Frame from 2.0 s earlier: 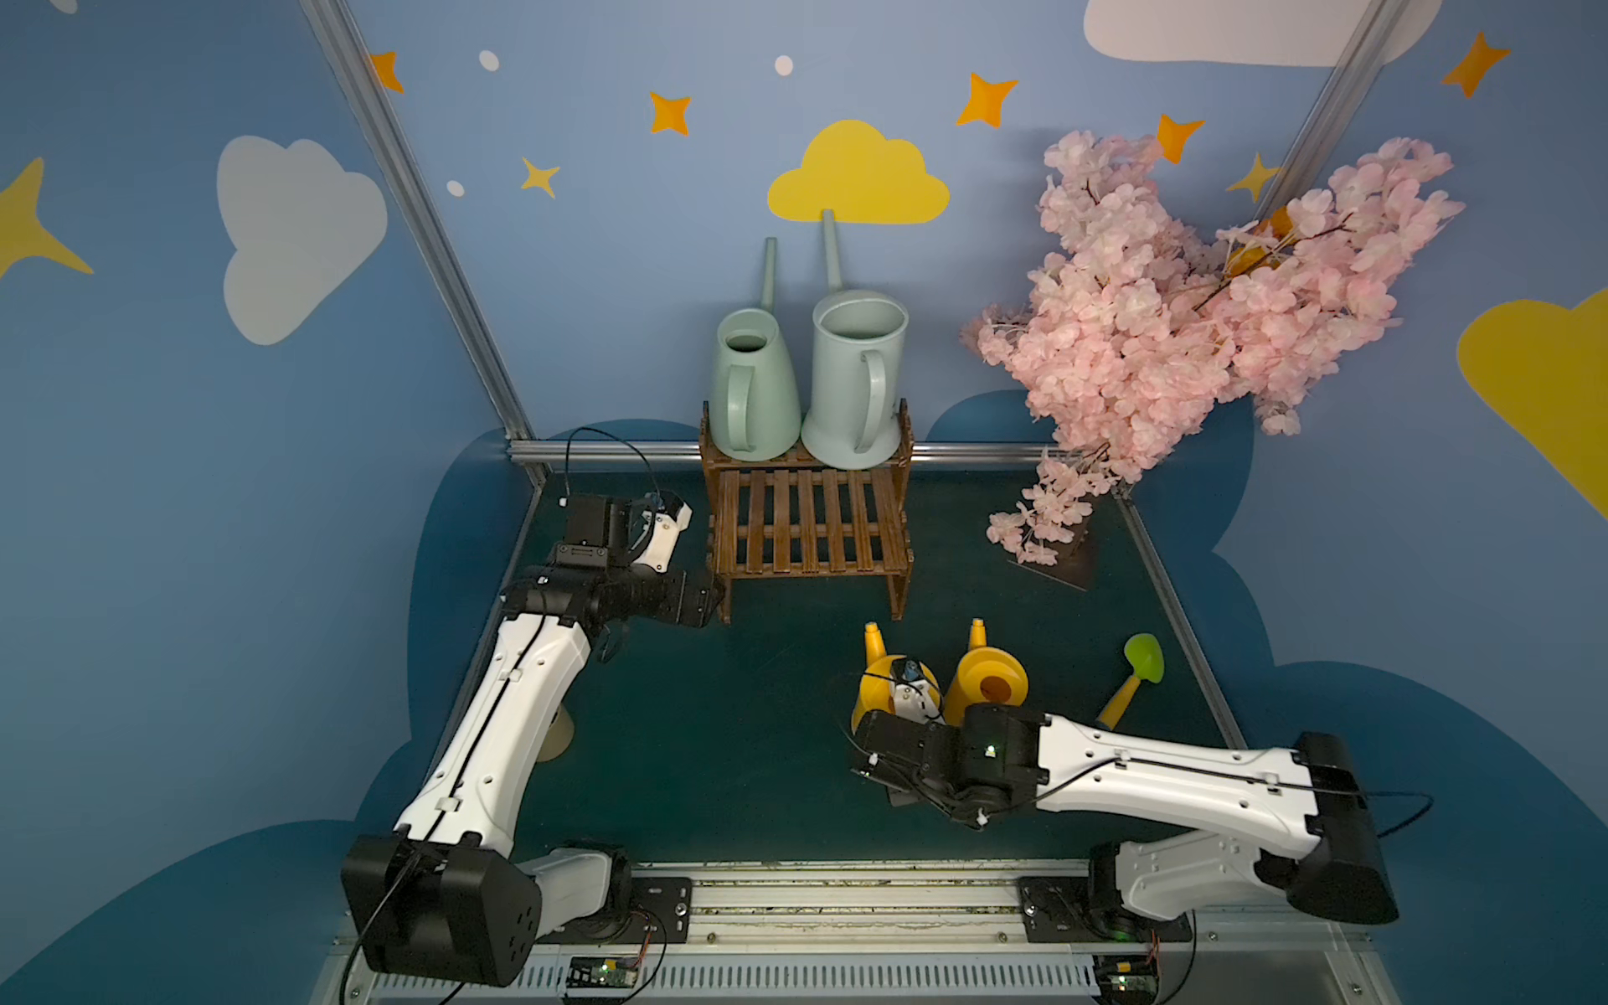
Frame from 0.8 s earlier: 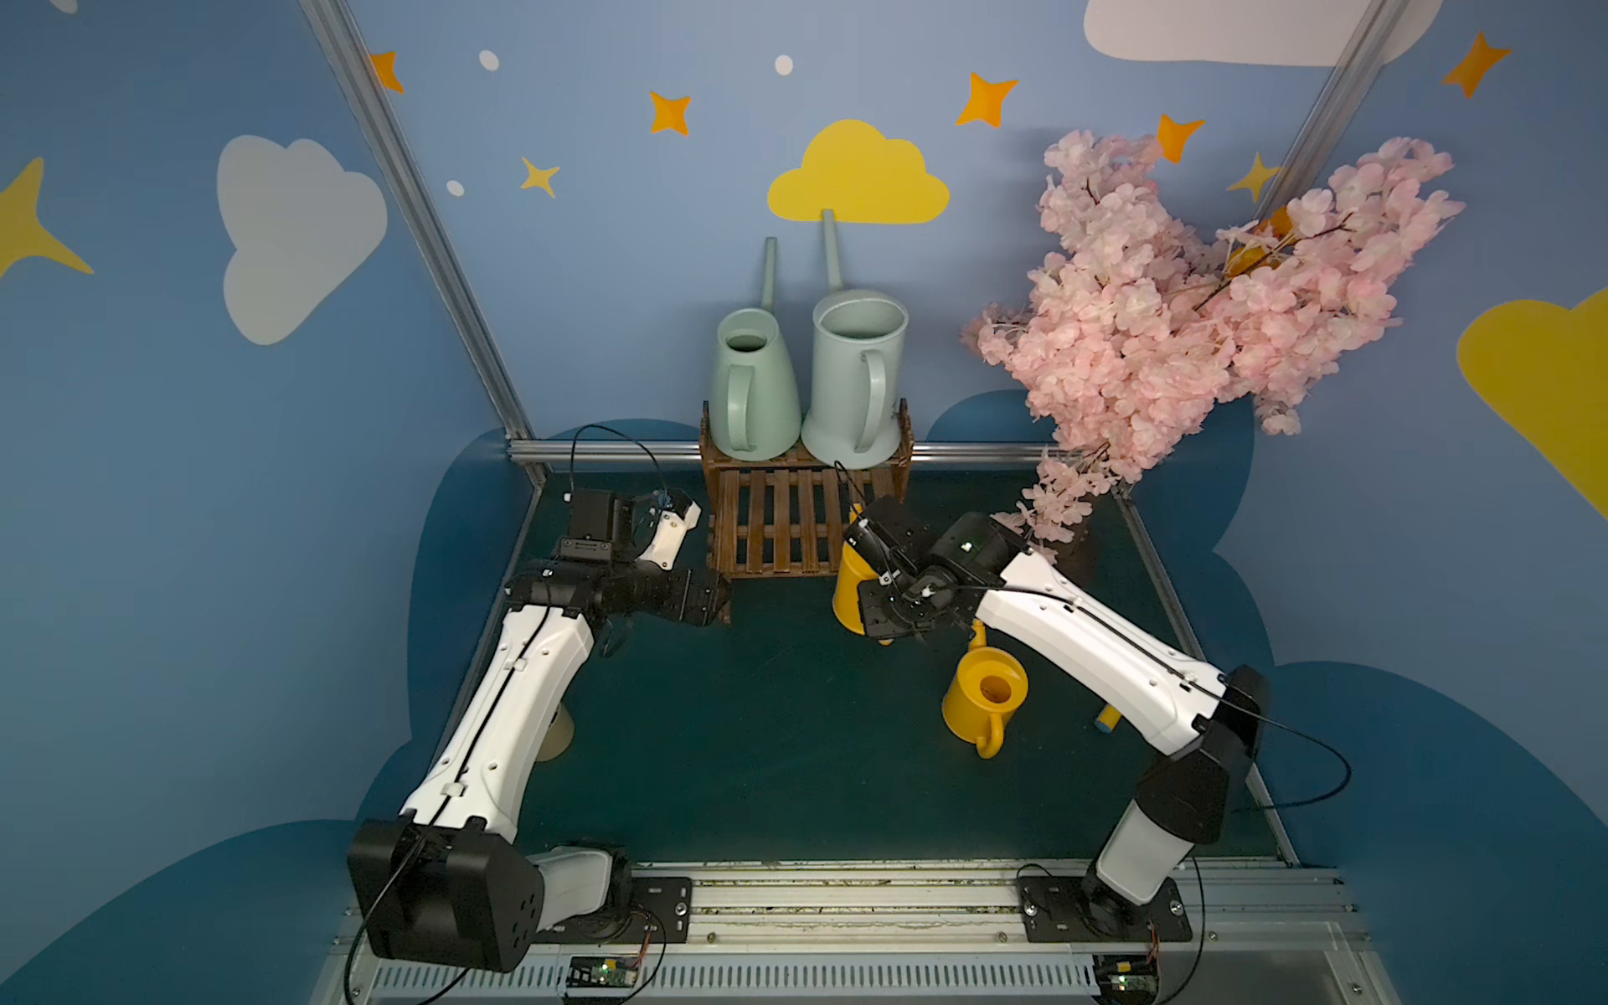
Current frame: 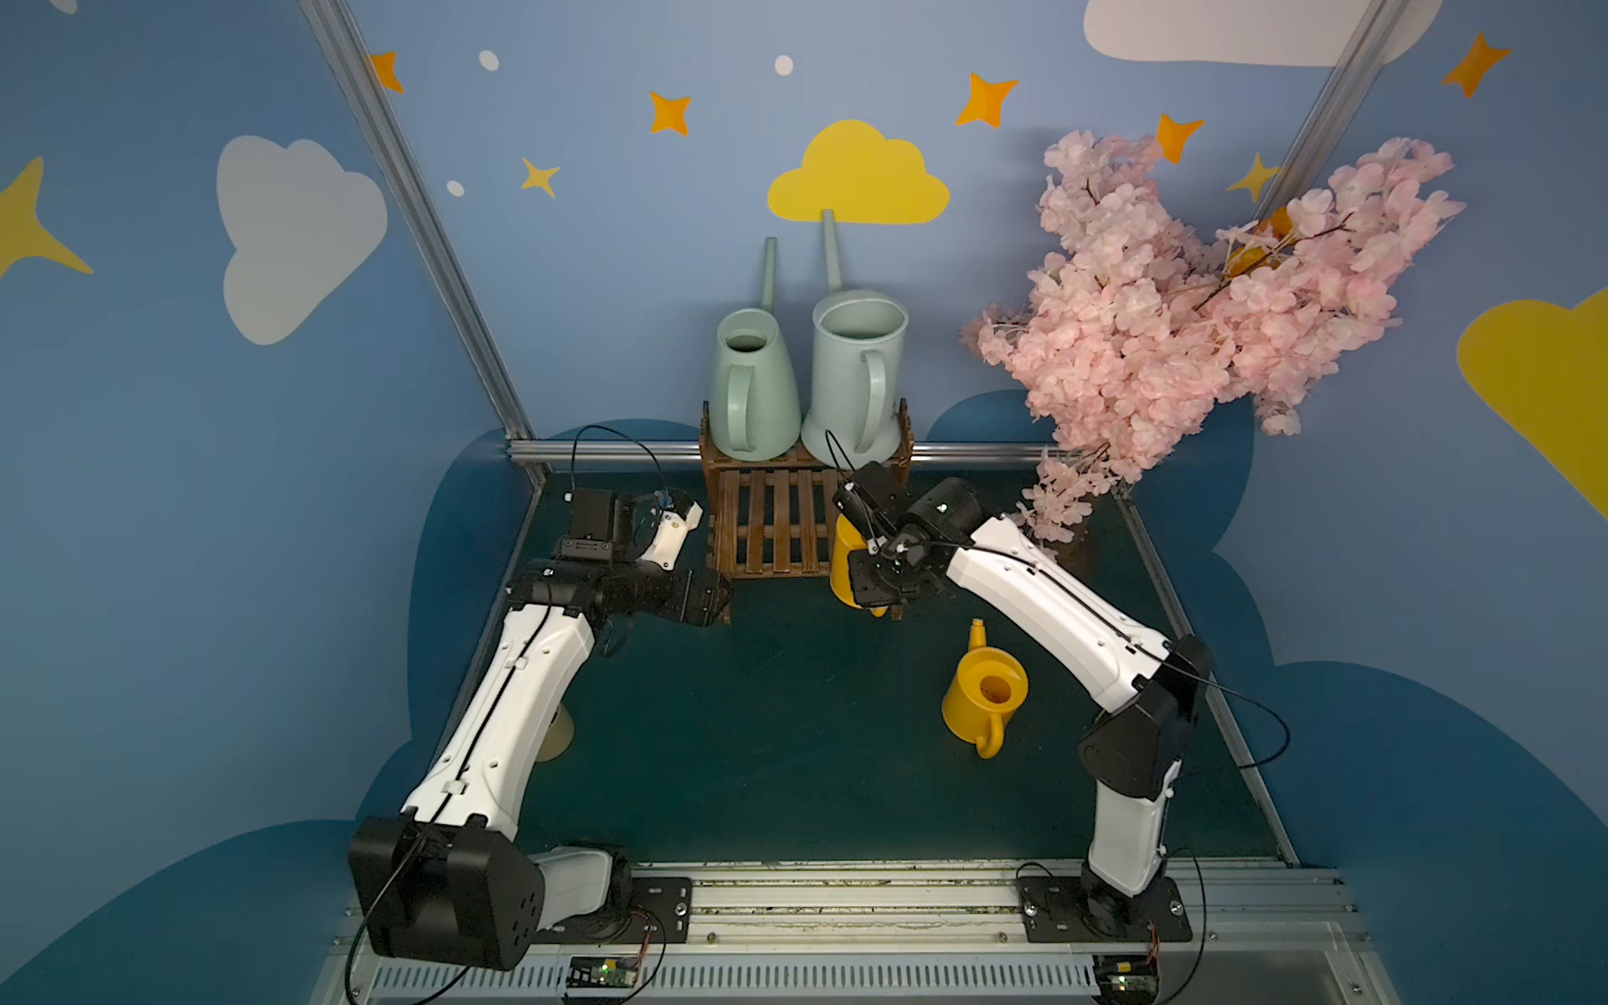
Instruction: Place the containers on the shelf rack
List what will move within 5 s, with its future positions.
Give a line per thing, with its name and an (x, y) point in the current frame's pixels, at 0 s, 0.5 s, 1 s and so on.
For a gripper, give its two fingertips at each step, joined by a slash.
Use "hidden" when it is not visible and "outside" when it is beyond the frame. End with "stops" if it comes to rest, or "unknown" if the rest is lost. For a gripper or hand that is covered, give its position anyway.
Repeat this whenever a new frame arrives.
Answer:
yellow watering can: (864, 560) (865, 548) (867, 540) (867, 540) (867, 540) (867, 539) (866, 535) (862, 537) (858, 538) (850, 533) (847, 524)
right gripper: (869, 593)/(882, 588) (868, 581)/(880, 576) (869, 573)/(882, 568) (867, 573)/(880, 568) (867, 573)/(879, 568) (867, 572)/(880, 567) (869, 568)/(881, 563) (865, 570)/(878, 565) (860, 570)/(873, 565) (855, 563)/(867, 558) (850, 555)/(863, 549)

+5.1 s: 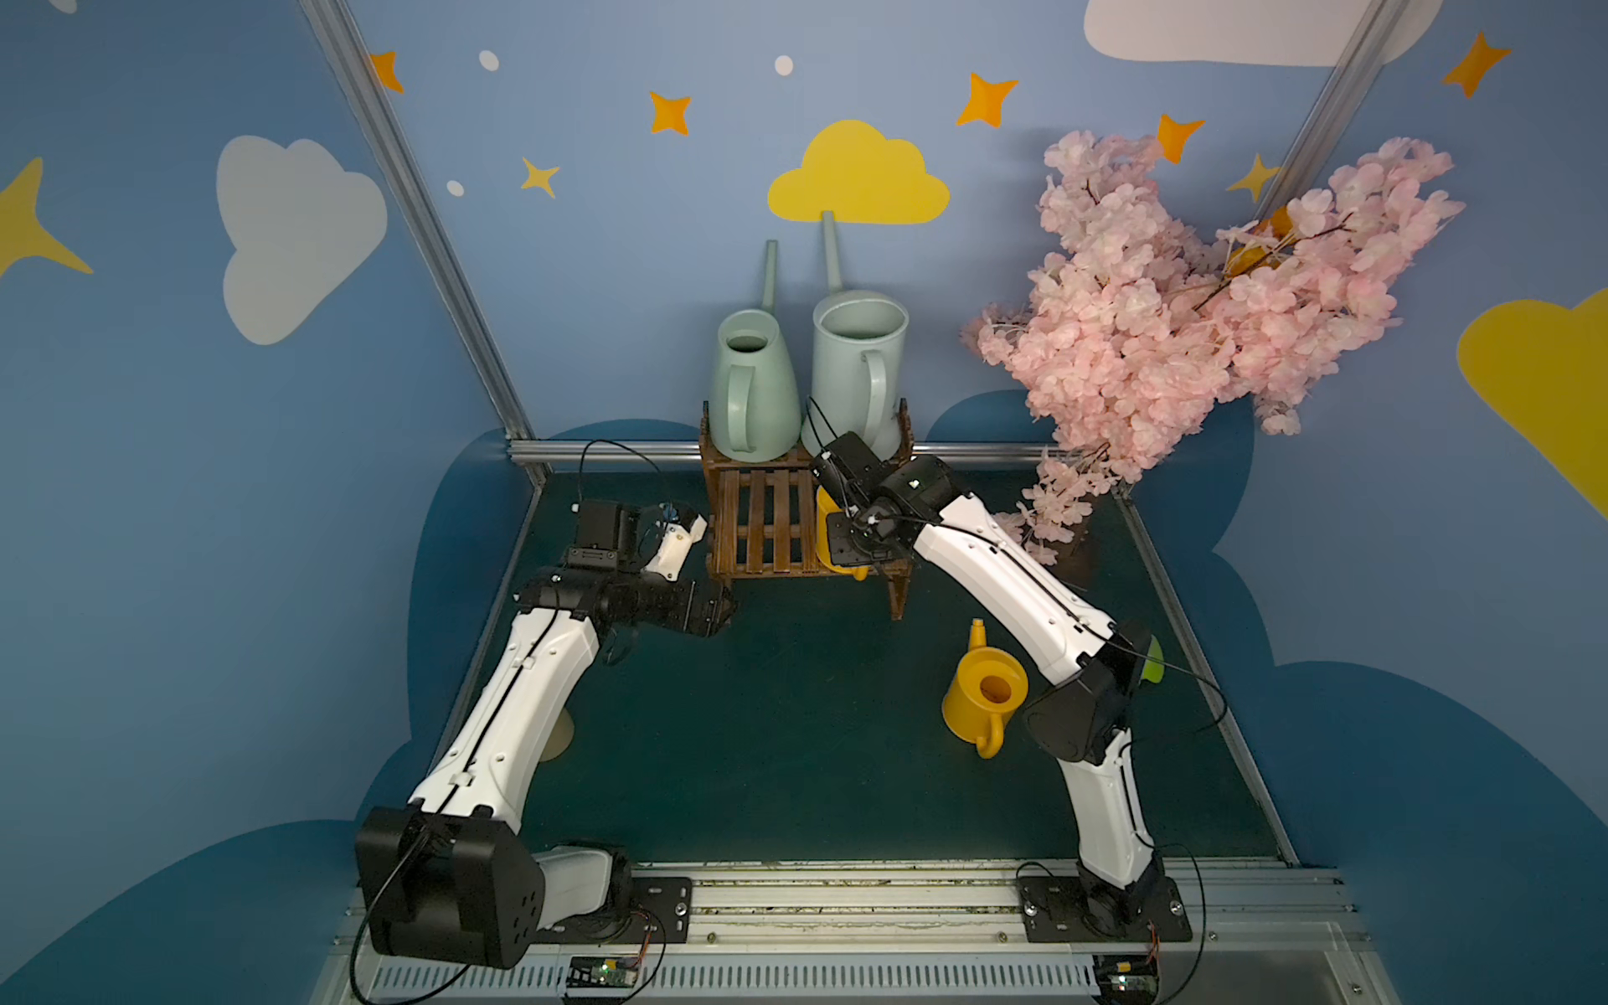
left gripper: (731, 623)/(731, 600) (731, 626)/(731, 603) (746, 658)/(761, 633) (857, 789)/(887, 774) (990, 827)/(1023, 794) (1005, 771)/(1040, 751) (967, 724)/(990, 729) (955, 735)/(976, 723) (946, 749)/(970, 725) (944, 748)/(969, 730) (928, 735)/(950, 718)
right gripper: (849, 553)/(862, 548) (842, 550)/(869, 545) (857, 563)/(889, 558) (970, 653)/(995, 628) (1070, 651)/(1098, 613) (1085, 678)/(1113, 636) (1080, 688)/(1108, 648) (1072, 694)/(1100, 654) (1052, 709)/(1076, 668) (1015, 729)/(1037, 694) (1010, 725)/(1033, 699)

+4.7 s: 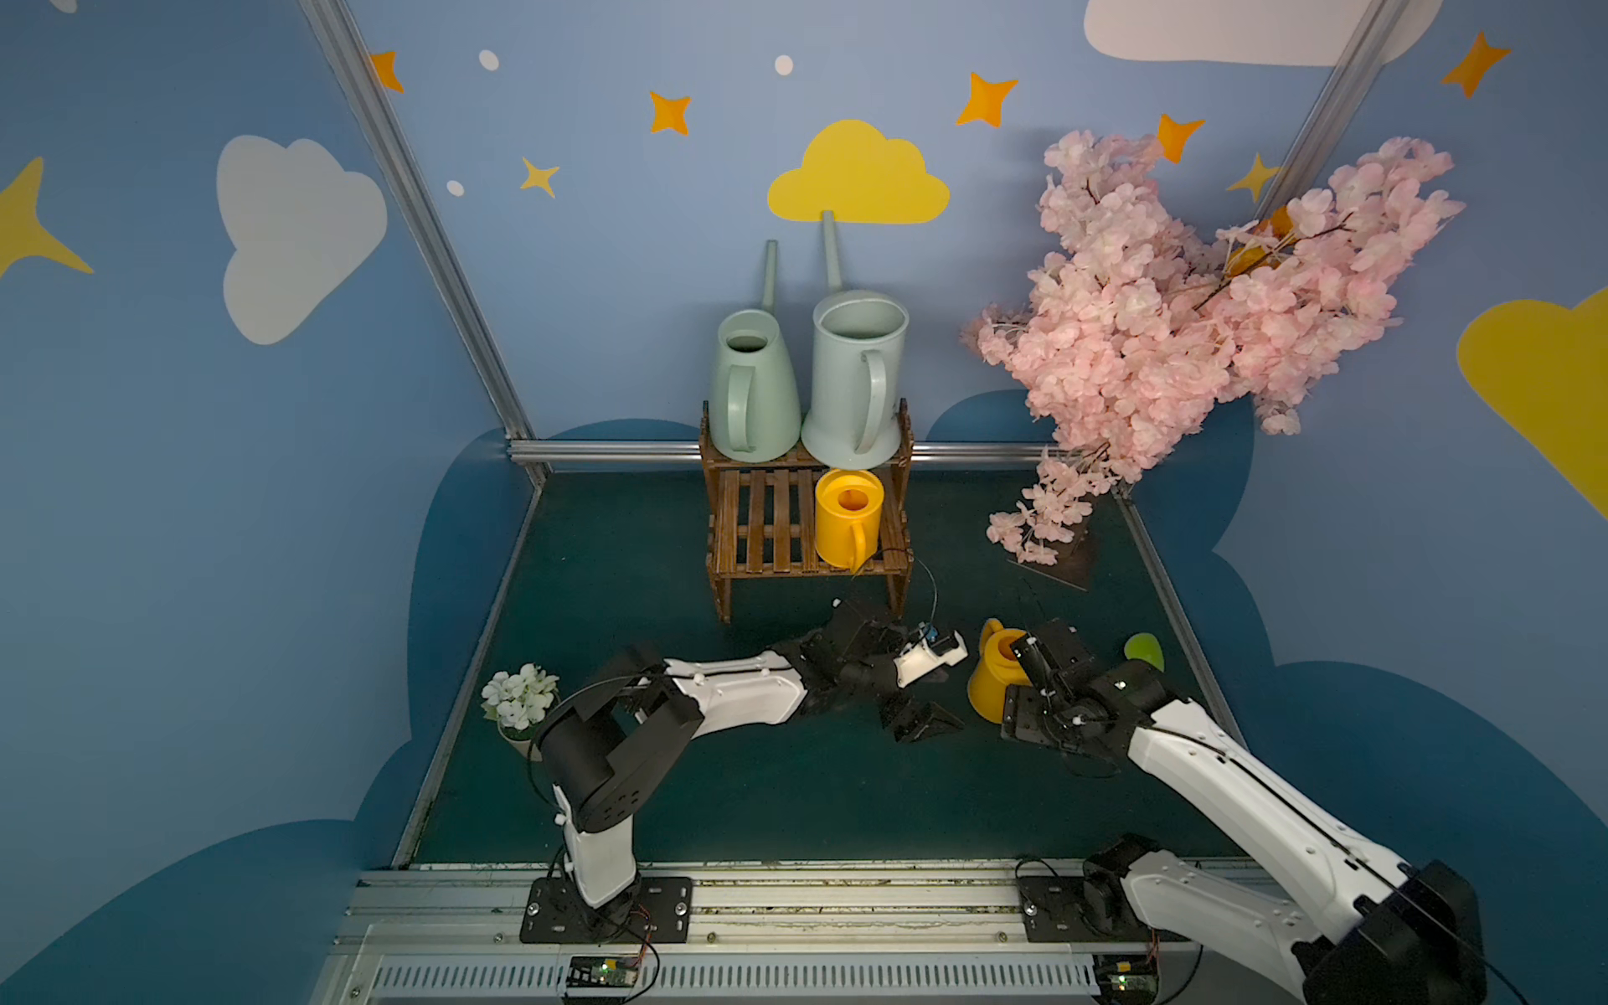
yellow watering can: (1010, 678) (1011, 678) (1012, 678) (951, 693) (872, 716) (857, 724) (857, 724) (854, 724) (852, 726) (819, 711) (769, 662)
left gripper: (940, 741)/(962, 724) (921, 731)/(942, 714) (902, 720)/(922, 705) (859, 715)/(879, 700) (812, 724)/(829, 709) (796, 739)/(809, 721) (809, 734)/(822, 706) (812, 719)/(822, 701) (804, 716)/(814, 706) (769, 711)/(774, 698) (726, 683)/(725, 670)
right gripper: (1008, 729)/(1033, 698) (1011, 723)/(1034, 700) (1015, 717)/(1035, 701) (965, 728)/(980, 711) (900, 744)/(909, 726) (892, 744)/(900, 729) (892, 744)/(900, 729) (892, 744)/(900, 729) (900, 749)/(907, 719) (914, 726)/(912, 703) (902, 710)/(899, 688)

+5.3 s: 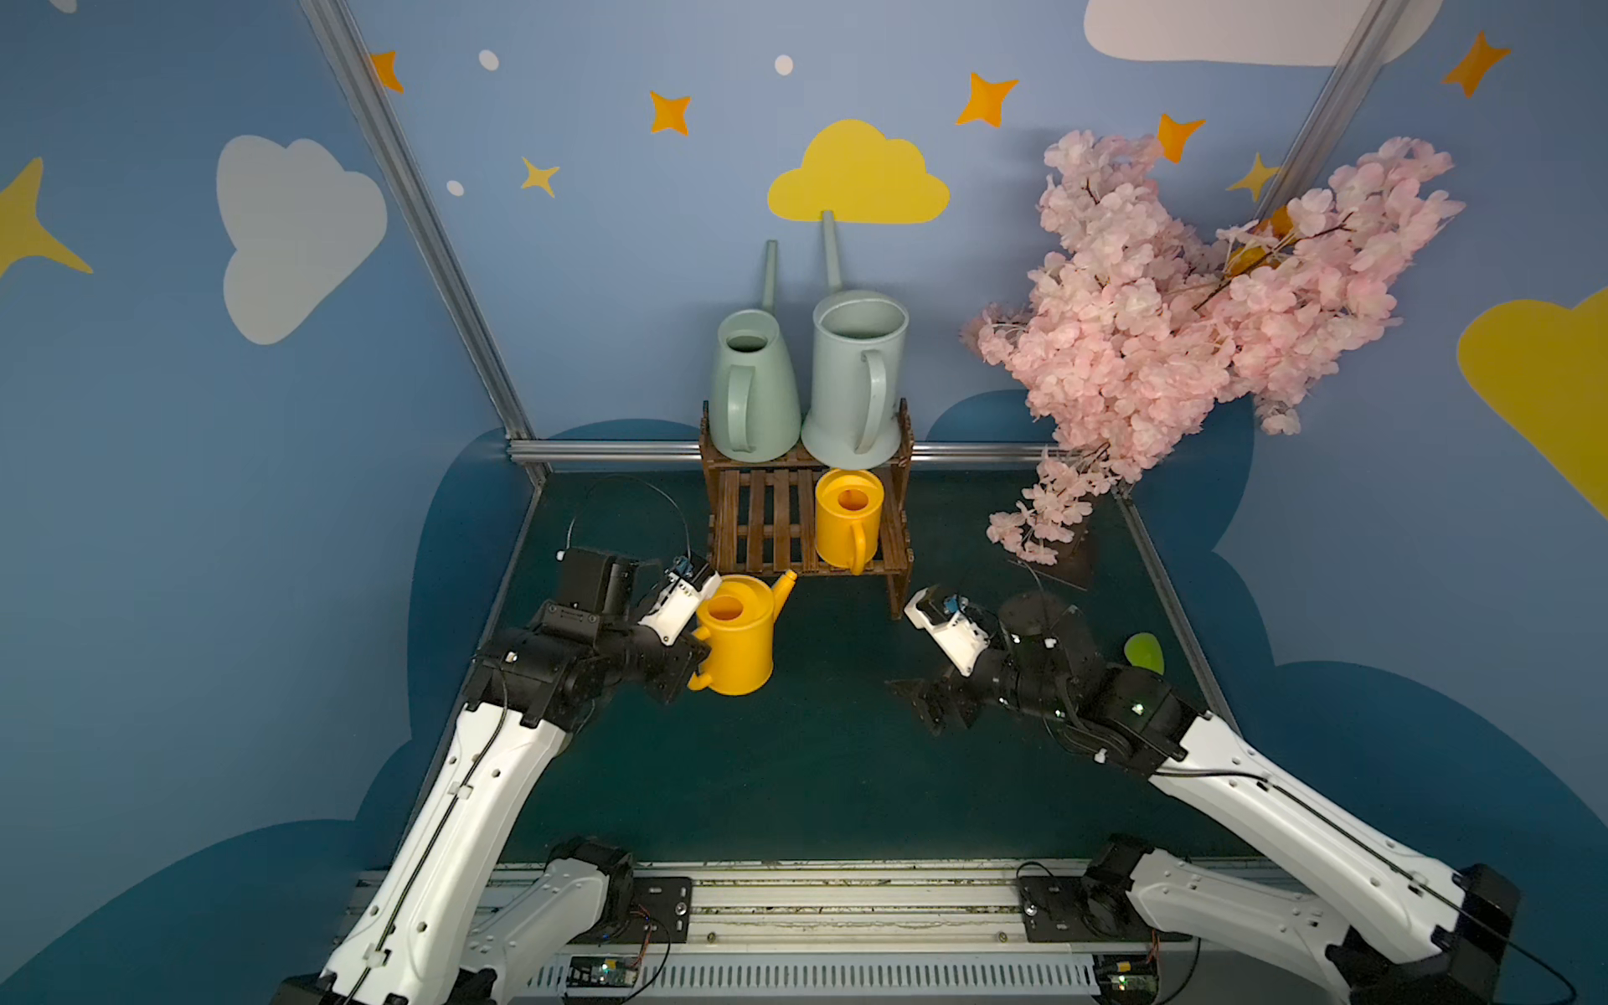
yellow watering can: (739, 633) (746, 594) (758, 558) (765, 539) (764, 530) stops
left gripper: (701, 666)/(696, 653) (724, 628)/(716, 619) (748, 593)/(738, 586) (760, 574)/(750, 569) (762, 565)/(752, 560) (765, 557)/(755, 553) (767, 553)/(756, 550) (773, 558)/(753, 555) (784, 570)/(746, 565) (731, 634)/(701, 622) (726, 653)/(696, 644)
right gripper: (895, 701)/(892, 678) (864, 696)/(862, 677) (844, 693)/(842, 676) (844, 692)/(842, 675) (845, 690)/(843, 672) (848, 689)/(845, 672) (850, 691)/(848, 673) (853, 690)/(851, 672) (857, 688)/(854, 668) (931, 651)/(936, 625) (1034, 655)/(1051, 626)

